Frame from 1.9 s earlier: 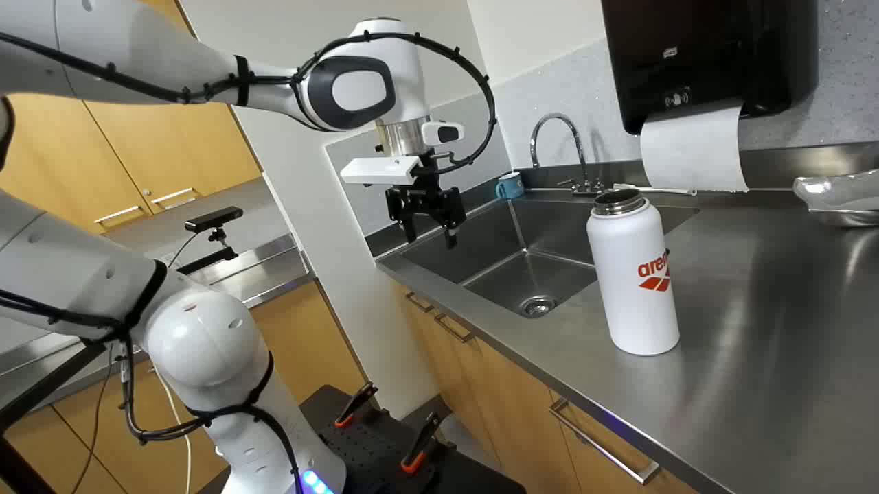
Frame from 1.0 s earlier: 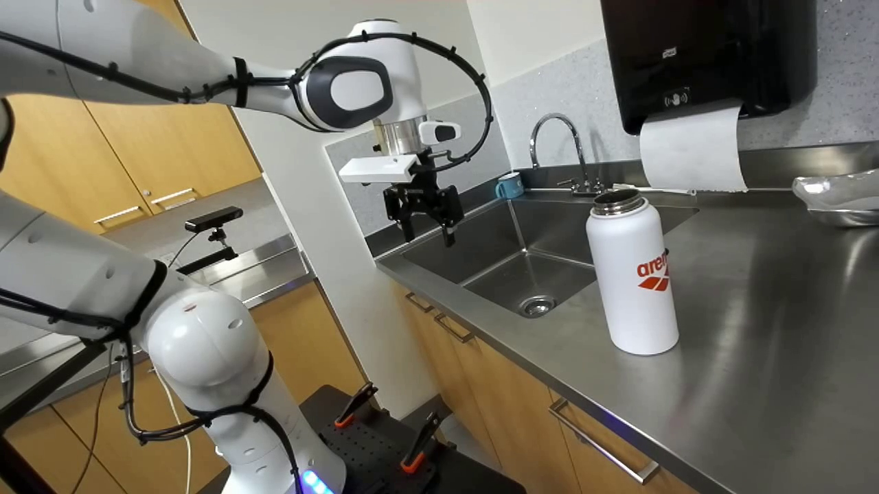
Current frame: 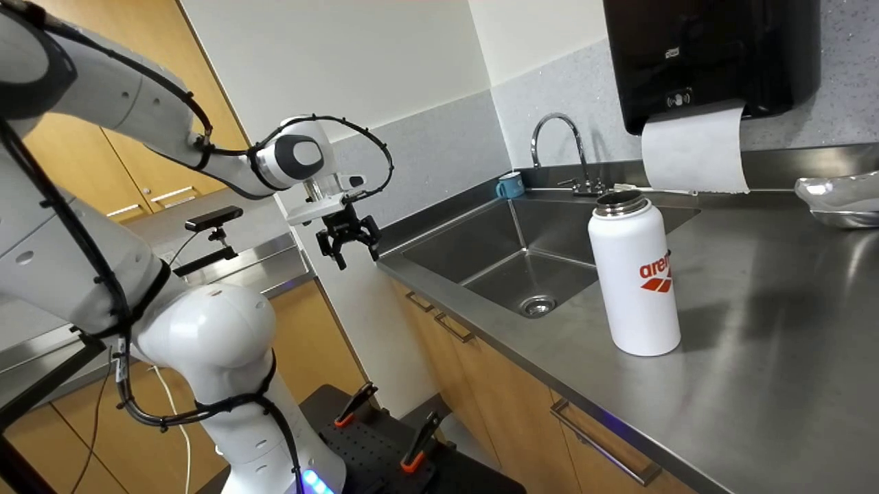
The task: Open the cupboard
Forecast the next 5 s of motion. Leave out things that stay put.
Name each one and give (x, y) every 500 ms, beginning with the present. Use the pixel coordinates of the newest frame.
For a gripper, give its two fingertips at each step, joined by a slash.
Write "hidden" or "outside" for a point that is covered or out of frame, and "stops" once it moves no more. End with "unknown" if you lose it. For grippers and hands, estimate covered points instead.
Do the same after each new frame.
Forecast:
gripper: (375, 261)/(345, 269) (362, 282)/(333, 291) (361, 283)/(332, 292) (347, 299)/(325, 312) (361, 309)/(348, 324) (376, 326)/(369, 345) (384, 319)/(380, 340) (388, 313)/(389, 336) (393, 307)/(403, 330) (403, 299)/(414, 321) (411, 296)/(421, 318)

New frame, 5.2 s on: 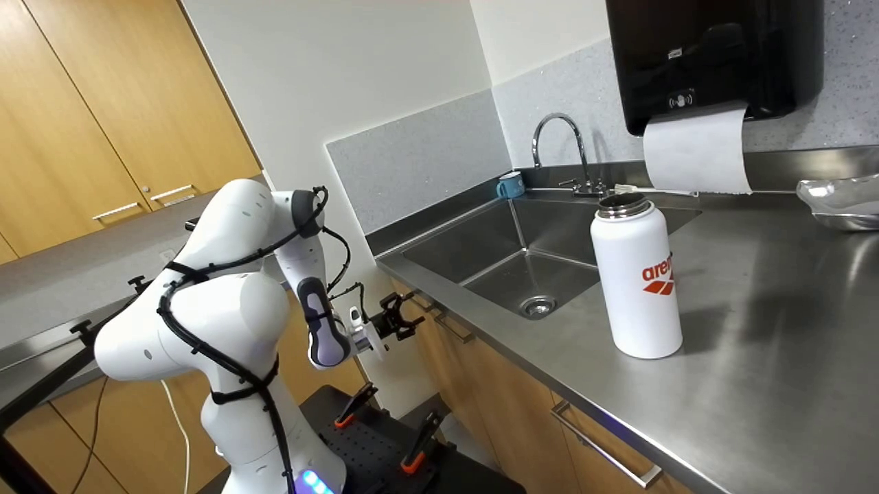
wooden cupboard door: (438, 361) (438, 361) (436, 362) (426, 362) (411, 361) (396, 361) (391, 361) stops
gripper: (413, 296)/(423, 318) (421, 297)/(428, 313) (425, 301)/(426, 305) (413, 308)/(414, 311) (389, 318)/(390, 321) (359, 323)/(360, 329) (346, 308)/(348, 327) (326, 288)/(325, 310) (320, 271)/(320, 292) (351, 270)/(350, 280) (351, 276)/(351, 279)

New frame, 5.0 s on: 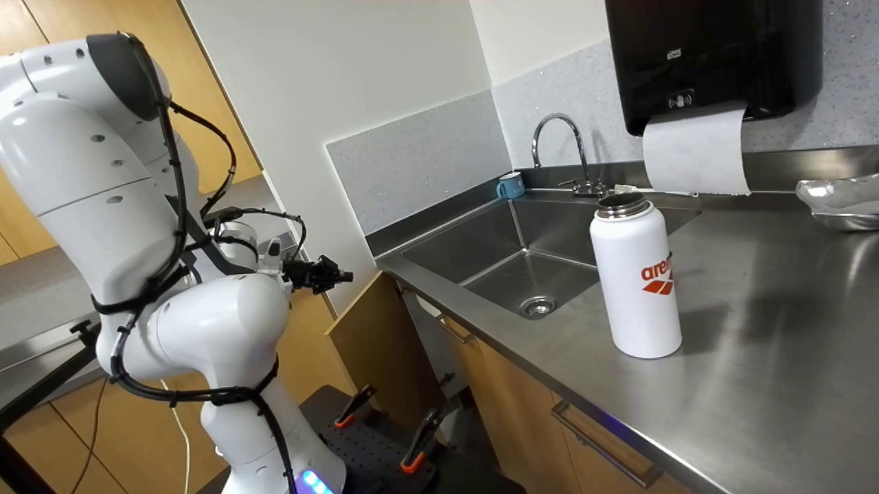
wooden cupboard door: (386, 361) (386, 361) (386, 361) (386, 361) (386, 361) (386, 361) (386, 361) (385, 361) (379, 360) (373, 360) (367, 360)
gripper: (351, 276)/(351, 279) (355, 277)/(354, 277) (345, 273)/(344, 273) (346, 309)/(346, 309) (359, 323)/(359, 324) (356, 300)/(356, 300) (359, 308)/(359, 308) (352, 306)/(351, 306) (336, 306)/(335, 306) (329, 303)/(328, 303) (317, 299)/(317, 299)

